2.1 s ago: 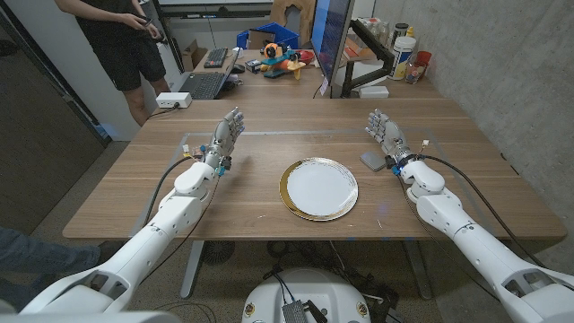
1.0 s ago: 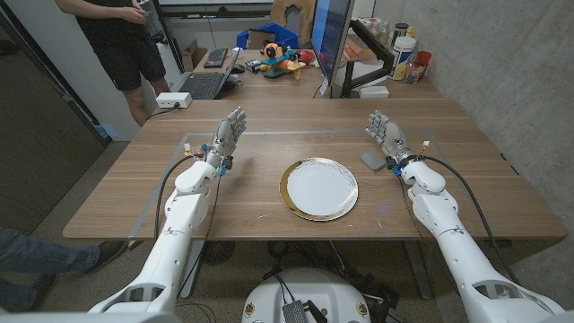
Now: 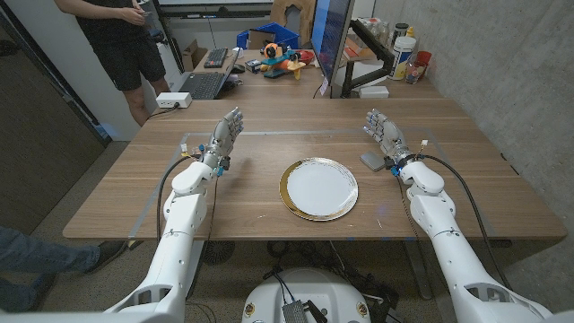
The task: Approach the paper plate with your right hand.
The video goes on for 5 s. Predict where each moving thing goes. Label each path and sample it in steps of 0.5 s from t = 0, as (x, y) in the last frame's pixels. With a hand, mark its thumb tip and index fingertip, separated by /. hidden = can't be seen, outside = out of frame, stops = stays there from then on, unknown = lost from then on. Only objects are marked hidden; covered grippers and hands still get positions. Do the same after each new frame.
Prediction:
right robot hand: (376, 116)/(373, 109) (374, 115)/(372, 108) (373, 113)/(371, 107) (373, 111)/(371, 105) (372, 109)/(370, 103) (371, 107)/(369, 101) (369, 106)/(367, 99) (368, 105)/(366, 98) (367, 104)/(365, 98) (366, 104)/(363, 98) (364, 104)/(360, 98)
human hand on the right: (139, 8)/(144, 13) (139, 8)/(145, 14) (140, 9)/(145, 14) (140, 8)/(144, 13) (139, 5)/(145, 10) (139, 3)/(145, 6) (139, 4)/(144, 7) (143, 11)/(148, 18) (149, 22)/(154, 34) stops

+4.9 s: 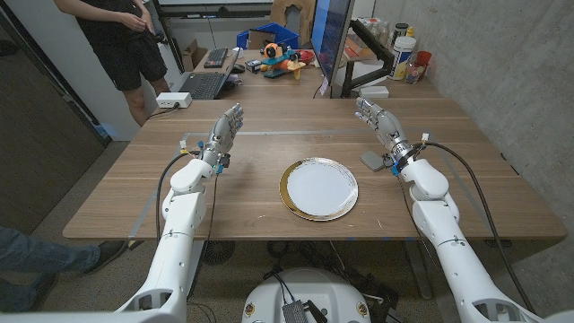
right robot hand: (364, 104)/(361, 98) (361, 104)/(356, 99) (360, 106)/(355, 100) (359, 107)/(354, 102) (357, 109)/(352, 104) (355, 111)/(350, 106) (354, 112)/(349, 107) (352, 114)/(347, 108) (350, 117)/(345, 110) (348, 119)/(344, 111) (345, 121)/(341, 113)

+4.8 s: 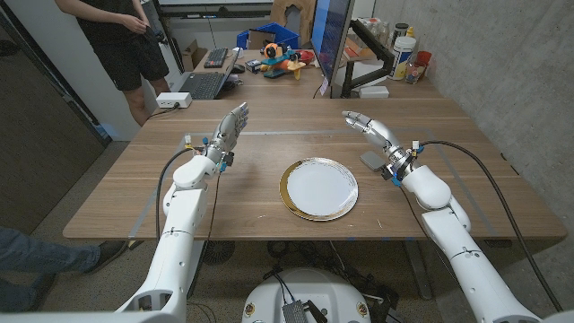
right robot hand: (346, 120)/(343, 112) (343, 123)/(340, 114) (340, 126)/(337, 116) (339, 128)/(336, 118) (338, 130)/(335, 120) (337, 132)/(333, 121) (333, 135)/(331, 123) (331, 138)/(328, 126) (328, 140)/(325, 128) (325, 143)/(323, 130) (323, 146)/(321, 132)

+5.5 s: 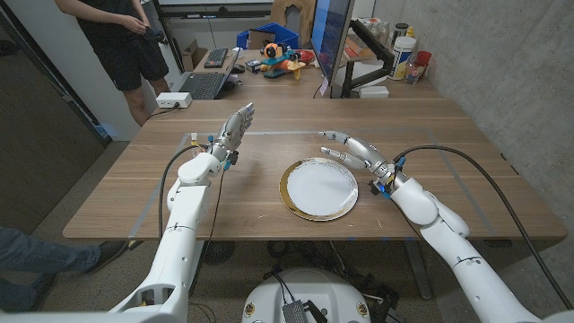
right robot hand: (321, 149)/(318, 134) (319, 152)/(317, 136) (317, 155)/(315, 138) (315, 158)/(314, 140) (313, 161)/(312, 143) (312, 164)/(310, 146) (310, 167)/(308, 148) (309, 169)/(306, 150) (308, 172)/(305, 152) (308, 174)/(304, 155) (308, 175)/(304, 157)

